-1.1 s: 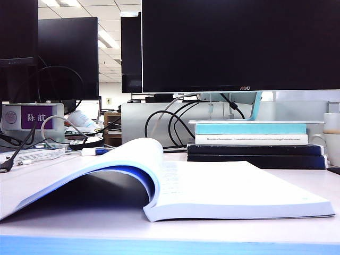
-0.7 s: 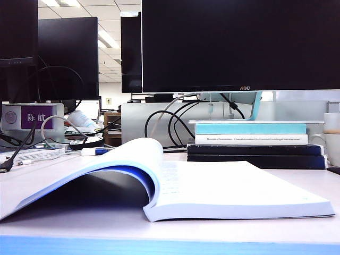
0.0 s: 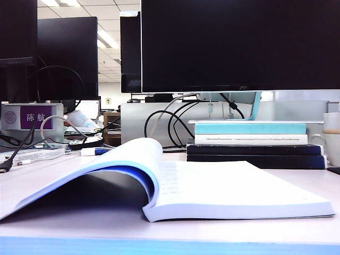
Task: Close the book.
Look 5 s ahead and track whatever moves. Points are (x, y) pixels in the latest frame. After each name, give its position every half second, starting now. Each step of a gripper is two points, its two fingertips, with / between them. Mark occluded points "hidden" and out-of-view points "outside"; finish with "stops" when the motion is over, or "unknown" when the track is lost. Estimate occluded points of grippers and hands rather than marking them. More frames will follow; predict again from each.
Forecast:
blue-covered book: (171, 183) (171, 183) (171, 183) (171, 183) (171, 183) (171, 183) (171, 183) (172, 182) (190, 178) (224, 185) (224, 185)
robot's left gripper: outside outside (35, 31)/(35, 31) (56, 71)/(56, 71) (88, 98)/(88, 98) (147, 131)/(147, 131) (128, 193)/(128, 193) (120, 192)/(120, 192) (142, 144)/(142, 144) (203, 86)/(203, 86) (162, 43)/(162, 43)
robot's right gripper: outside outside (309, 4)/(309, 4) (289, 33)/(289, 33) (275, 22)/(275, 22) (274, 19)/(274, 19) (274, 19)/(274, 19) (276, 23)/(276, 23) (276, 22)/(276, 22) (278, 26)/(278, 26) (299, 50)/(299, 50)

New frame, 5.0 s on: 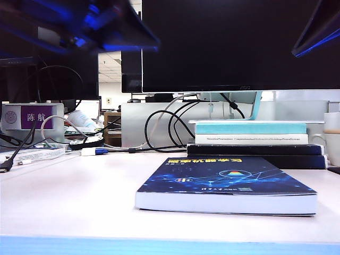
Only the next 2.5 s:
robot's left gripper: (163, 44)/(163, 44) (110, 29)/(110, 29) outside outside outside outside
robot's right gripper: (299, 50)/(299, 50) (312, 58)/(312, 58) outside outside outside outside

